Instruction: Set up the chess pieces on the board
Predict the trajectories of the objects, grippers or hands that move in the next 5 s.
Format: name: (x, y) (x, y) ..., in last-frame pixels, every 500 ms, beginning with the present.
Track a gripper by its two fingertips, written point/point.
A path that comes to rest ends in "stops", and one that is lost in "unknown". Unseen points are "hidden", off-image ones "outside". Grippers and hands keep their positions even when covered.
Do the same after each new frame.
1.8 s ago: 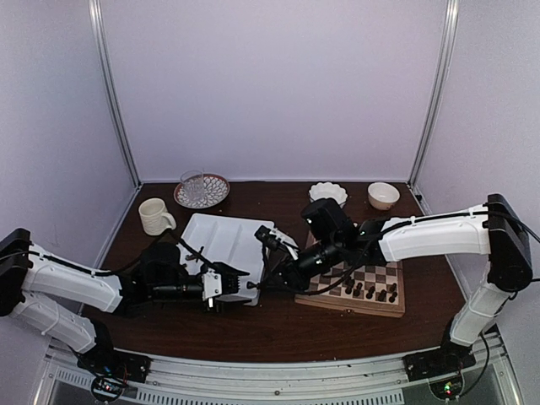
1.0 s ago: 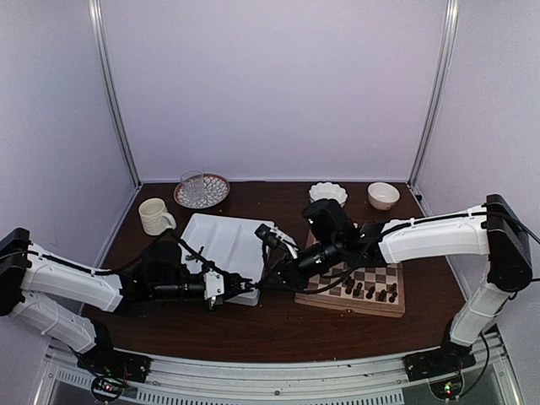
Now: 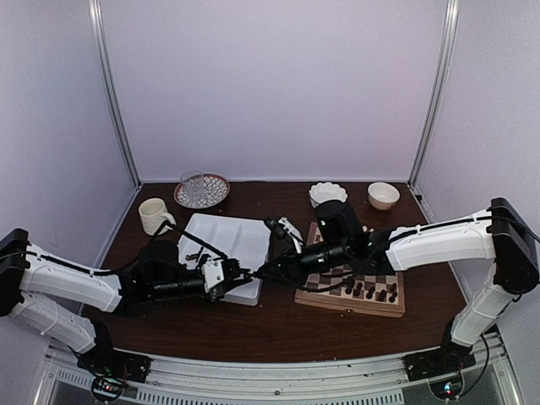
dark chess bishop: (251, 275) (251, 275) (268, 261) (309, 272) (331, 279) (334, 283) stops
robot's left gripper: (249, 273)/(251, 278) (249, 273)/(251, 278) (244, 261)/(252, 292) (229, 243)/(241, 271) (224, 244)/(237, 270) (223, 246)/(236, 272) (223, 247)/(236, 273) (223, 250)/(236, 275) (223, 249)/(236, 275) (223, 249)/(236, 275) (216, 244)/(231, 268)
robot's right gripper: (257, 275)/(260, 272) (256, 274)/(258, 273) (263, 262)/(264, 261) (313, 270)/(315, 268) (333, 277)/(335, 275) (337, 280)/(339, 278) (335, 284)/(337, 282) (336, 285)/(338, 282) (337, 286)/(338, 284) (336, 287)/(338, 284) (327, 280)/(336, 271)

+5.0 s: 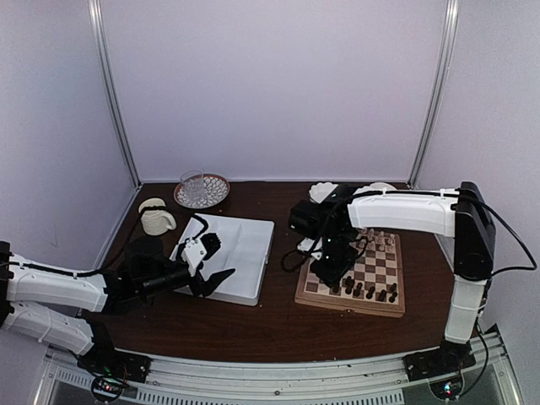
dark chess knight: hidden hidden (192, 257) (192, 257) hidden hidden (185, 254) (214, 235) (254, 237) (278, 248) (285, 263)
dark chess pawn: hidden hidden (199, 254) (199, 254) hidden hidden (192, 258) (189, 263) (189, 267) hidden hidden
robot's left gripper: (218, 245)/(233, 269) (189, 227)/(215, 240) (174, 242)/(189, 247) (180, 248)/(193, 253) (186, 251)/(195, 255) (192, 254)/(197, 257) (186, 247)/(191, 249) (214, 237)/(217, 236) (254, 237)/(256, 236) (280, 251)/(282, 250) (288, 268)/(290, 268)
robot's right gripper: (330, 285)/(338, 276) (316, 253)/(325, 243) (303, 241)/(314, 230) (298, 235)/(309, 224) (296, 233)/(308, 222) (295, 233)/(307, 222) (297, 240)/(307, 229) (311, 233)/(321, 224) (295, 244)/(314, 224) (285, 283)/(300, 246) (285, 280)/(296, 253)

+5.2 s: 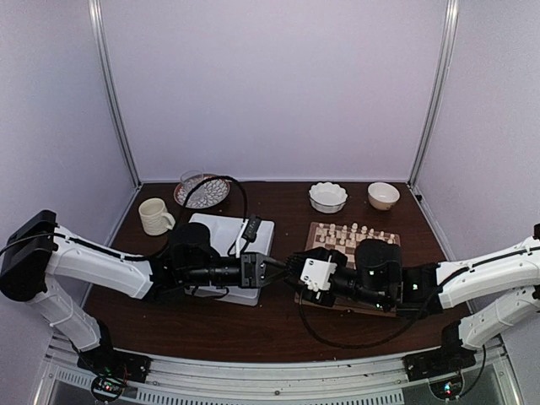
dark chess knight: (289, 270) (288, 269) (290, 265) (276, 243) (258, 253) (241, 271) (236, 274) (238, 267) (249, 265) (258, 270) (264, 275)
robot's left gripper: (289, 270)/(291, 269) (290, 271)/(294, 270) (252, 238)/(261, 242) (225, 234)/(237, 261) (236, 251)/(247, 280) (240, 262)/(247, 280) (241, 265)/(246, 278) (241, 264)/(243, 270) (248, 263)/(250, 268) (260, 258)/(262, 263) (265, 276)/(265, 280)
robot's right gripper: (285, 281)/(294, 256) (286, 280)/(292, 262) (288, 275)/(295, 258) (279, 249)/(287, 236) (248, 272)/(252, 264) (241, 275)/(244, 269) (237, 276)/(239, 272) (238, 271)/(240, 267) (269, 245)/(277, 232) (298, 234)/(313, 221) (278, 272)/(284, 260)

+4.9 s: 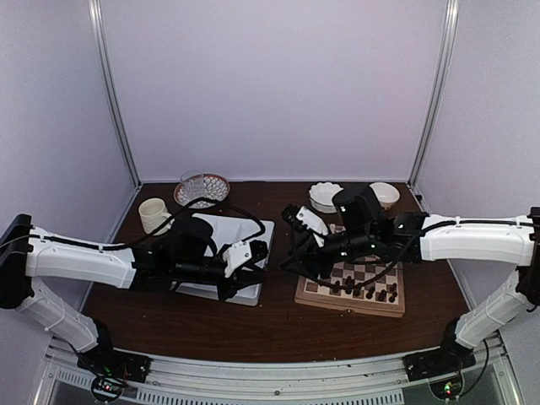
dark chess knight: (264, 275) hidden hidden hidden hidden hidden hidden (323, 286) stops
robot's left gripper: (263, 274)/(264, 278) (268, 279)/(269, 283) (267, 282)/(268, 286) (265, 278)/(266, 288) (224, 241)/(236, 256) (180, 227)/(210, 241) (172, 232)/(204, 241) (174, 232)/(206, 241) (174, 232)/(206, 242) (175, 234)/(201, 242) (183, 252)/(197, 255)
robot's right gripper: (281, 267)/(288, 255) (273, 280)/(278, 269) (269, 280)/(273, 272) (270, 279)/(271, 277) (286, 261)/(287, 259) (308, 278)/(309, 277) (325, 284)/(327, 283) (324, 283)/(325, 281) (322, 286)/(326, 282) (319, 283)/(325, 276) (315, 261)/(322, 254)

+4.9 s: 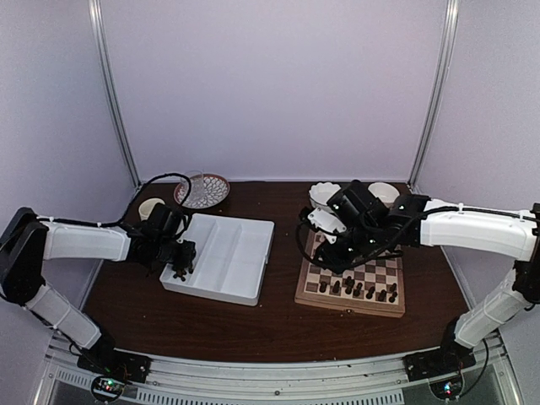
dark chess pawn: (189, 267) (189, 267) hidden (187, 256) (200, 252) (217, 257) (232, 270) (232, 279) (226, 280) (225, 280) (232, 271)
robot's left gripper: (181, 251)/(195, 254) (183, 257)/(197, 259) (185, 263)/(195, 264) (187, 260)/(191, 261) (193, 249)/(196, 249) (223, 258)/(226, 259) (239, 268)/(242, 270) (232, 273)/(241, 279) (225, 275)/(234, 282) (227, 279)/(228, 281) (234, 267)/(236, 269)
robot's right gripper: (315, 261)/(322, 254) (314, 262)/(319, 258) (315, 265)/(319, 260) (315, 264)/(319, 260) (306, 269)/(311, 264) (289, 280)/(294, 275) (288, 281)/(293, 277) (290, 276)/(295, 272) (291, 274)/(296, 270) (292, 274)/(297, 270) (285, 273)/(290, 268)

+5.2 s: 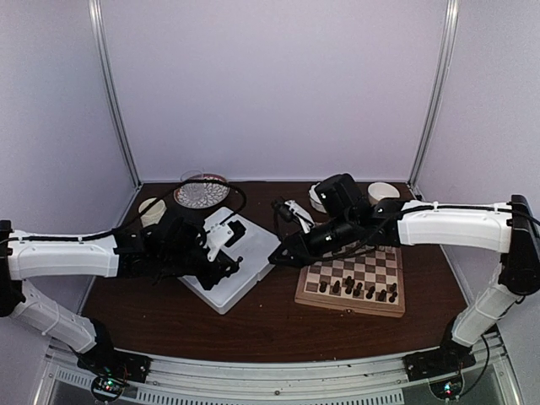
dark chess pawn: (236, 264) (247, 268) (251, 274) (252, 275) (252, 273) (253, 262) (249, 270) (245, 268) (242, 264) stops
robot's left gripper: (235, 265)/(237, 268) (243, 270)/(245, 273) (246, 276)/(248, 279) (249, 278)/(250, 281) (245, 267)/(251, 285) (238, 263)/(244, 283) (240, 267)/(243, 278) (241, 272)/(242, 275) (240, 266)/(241, 269) stops
robot's right gripper: (269, 262)/(276, 258) (253, 270)/(259, 267) (252, 274)/(258, 272) (252, 275)/(255, 274) (261, 270)/(263, 269) (263, 256)/(264, 255) (258, 265)/(260, 264) (255, 264)/(257, 264) (320, 247)/(322, 245) (377, 269)/(379, 268) (385, 269)/(387, 268)

